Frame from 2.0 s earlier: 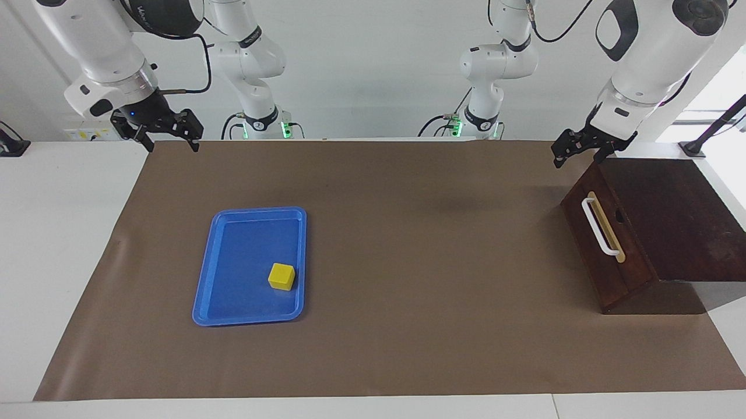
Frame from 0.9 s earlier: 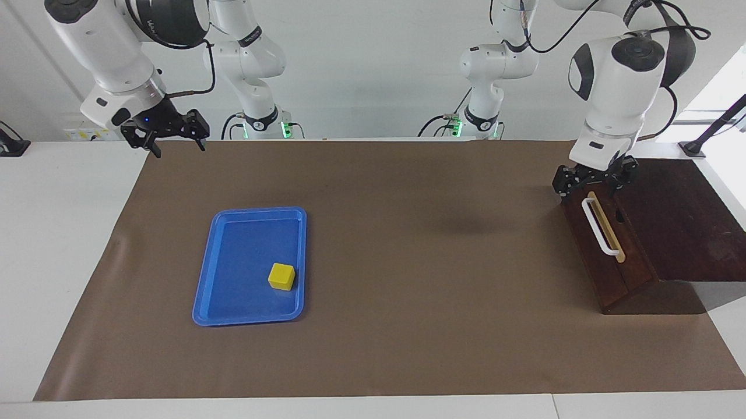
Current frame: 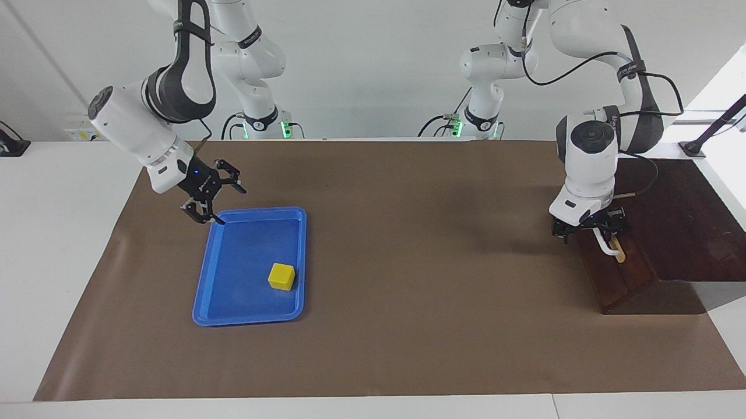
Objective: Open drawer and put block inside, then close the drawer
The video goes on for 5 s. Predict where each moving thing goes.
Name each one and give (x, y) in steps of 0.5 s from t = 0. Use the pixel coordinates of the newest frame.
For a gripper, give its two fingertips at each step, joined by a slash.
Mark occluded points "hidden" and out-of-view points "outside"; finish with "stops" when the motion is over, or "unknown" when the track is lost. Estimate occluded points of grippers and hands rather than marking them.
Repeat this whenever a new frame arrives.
yellow block: (281, 276) (281, 276) (281, 276) (281, 276) (281, 276) (281, 276) (281, 276) (282, 274) (285, 272) (298, 254) (348, 229)
wooden drawer with white handle: (655, 229) (640, 229) (600, 229) (589, 229) (580, 229) stops
robot's left gripper: (567, 241)/(607, 238) (550, 247)/(588, 241) (499, 246)/(534, 240) (490, 243)/(524, 236) (501, 235)/(536, 225) (503, 214)/(535, 199) (501, 216)/(517, 191) (481, 215)/(481, 185) (442, 225)/(432, 195) (451, 230)/(440, 200) (439, 236)/(428, 206)
robot's right gripper: (224, 224)/(243, 195) (243, 246)/(256, 217) (257, 273)/(269, 243) (268, 280)/(279, 252) (270, 286)/(282, 257) (278, 287)/(289, 258) (276, 286)/(288, 257) (280, 283)/(288, 264) (282, 282)/(288, 265) (294, 265)/(299, 247) (346, 241)/(348, 222)

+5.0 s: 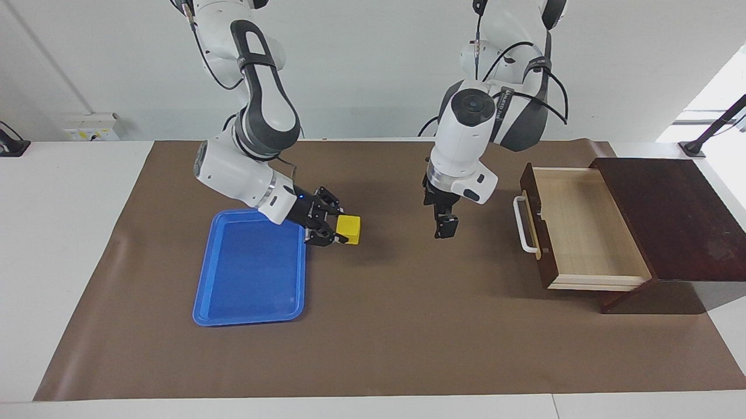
yellow block: (347, 229) (378, 222) (383, 222) (382, 222) (381, 222) (381, 222) (406, 222) (480, 220) (564, 222) (575, 219) (569, 214)
robot's left gripper: (440, 236)/(428, 206) (406, 239)/(398, 209) (399, 242)/(392, 211) (393, 237)/(389, 215) (392, 235)/(389, 217) (391, 235)/(388, 217) (408, 235)/(406, 216) (512, 235)/(507, 214) (593, 234)/(586, 213) (582, 228)/(576, 210) (582, 224)/(575, 205)
robot's right gripper: (345, 241)/(348, 222) (376, 233)/(378, 216) (382, 232)/(384, 215) (380, 233)/(382, 216) (380, 234)/(381, 217) (377, 238)/(380, 209) (375, 239)/(380, 209) (326, 236)/(336, 204) (261, 222)/(280, 191) (211, 192)/(242, 166) (182, 160)/(222, 151)

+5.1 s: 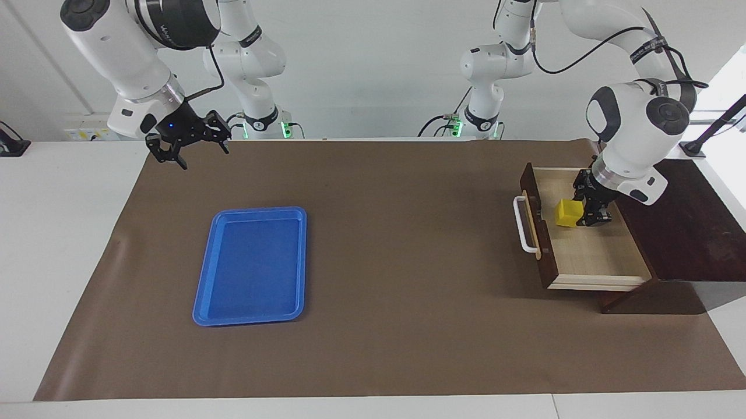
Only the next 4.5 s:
yellow block: (569, 213) (568, 214) (568, 214) (570, 214) (599, 215) (617, 216) hidden hidden hidden hidden
wooden drawer with white handle: (580, 229) (580, 229) (580, 229) (584, 229) (613, 229) (637, 229) (655, 229) stops
robot's left gripper: (587, 224)/(578, 203) (557, 227)/(549, 197) (516, 232)/(512, 203) (542, 235)/(536, 206) (579, 234)/(568, 205) (615, 229)/(600, 201) (619, 229)/(605, 200) (602, 198)/(603, 170) (559, 174)/(587, 159) (560, 166)/(594, 157)
robot's right gripper: (178, 156)/(218, 151) (165, 163)/(206, 161) stops

